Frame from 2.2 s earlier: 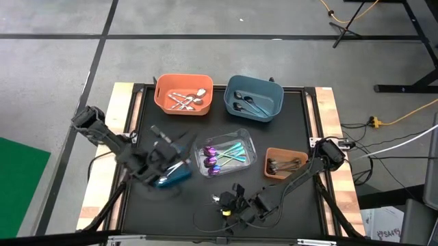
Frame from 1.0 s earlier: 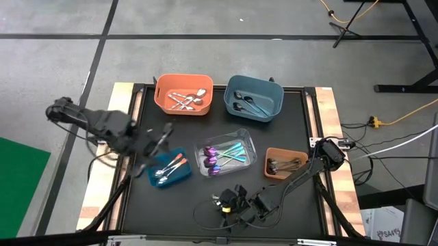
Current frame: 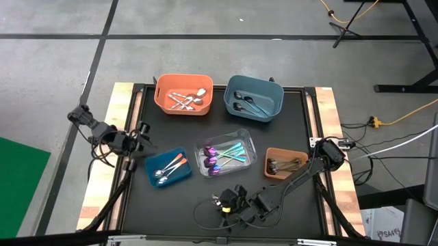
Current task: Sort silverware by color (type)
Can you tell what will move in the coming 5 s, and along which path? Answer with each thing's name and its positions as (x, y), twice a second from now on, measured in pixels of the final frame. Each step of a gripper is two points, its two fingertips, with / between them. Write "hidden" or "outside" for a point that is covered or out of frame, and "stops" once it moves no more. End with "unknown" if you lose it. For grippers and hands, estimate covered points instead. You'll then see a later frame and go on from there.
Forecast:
left gripper: (157, 148)/(153, 155) (162, 139)/(159, 146) (169, 141)/(167, 147) (173, 146)/(171, 152) stops
right gripper: (219, 199)/(215, 208) (220, 200)/(216, 209) (221, 201)/(217, 210) (221, 202)/(217, 210) (223, 203)/(218, 211) (225, 203)/(220, 211) (225, 204)/(220, 212) (225, 204)/(220, 211) (224, 205)/(221, 210) (223, 207)/(221, 209) (219, 207)/(217, 209)

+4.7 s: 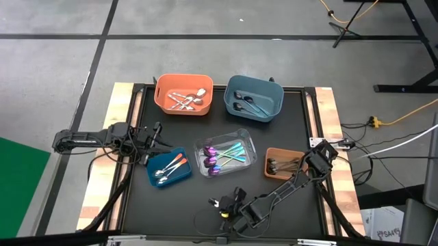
orange-handled spoon: (224, 210) (218, 209) (211, 208) (202, 198) (189, 182) (182, 176) (176, 173) (171, 170) (170, 167) stops
right gripper: (223, 207)/(221, 209) (216, 206)/(215, 209) (209, 206)/(208, 208) (199, 196)/(199, 199) (186, 181)/(187, 184) (179, 176)/(180, 179) (173, 173)/(174, 175) (168, 170)/(170, 172) (168, 167)/(169, 170) stops

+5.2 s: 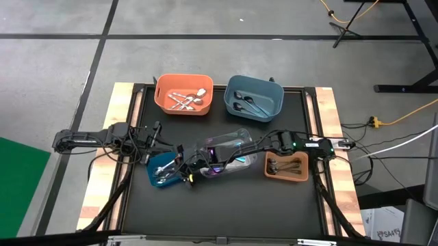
right gripper: (167, 165)/(169, 169) (166, 163)/(170, 171) (164, 163)/(168, 170) (173, 152)/(176, 159) (211, 130)/(214, 137) (272, 108)/(275, 117) (286, 119)/(288, 125) (290, 127)/(290, 133) (294, 130)/(294, 135) (293, 132)/(294, 138) (284, 135)/(284, 140)

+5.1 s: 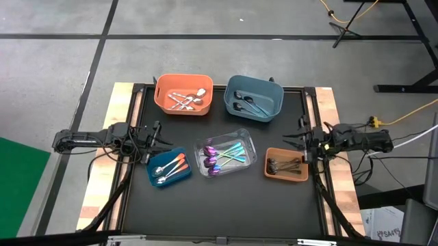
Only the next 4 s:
right gripper: (282, 135)/(282, 140) (279, 131)/(278, 135) (275, 132)/(274, 137) stops

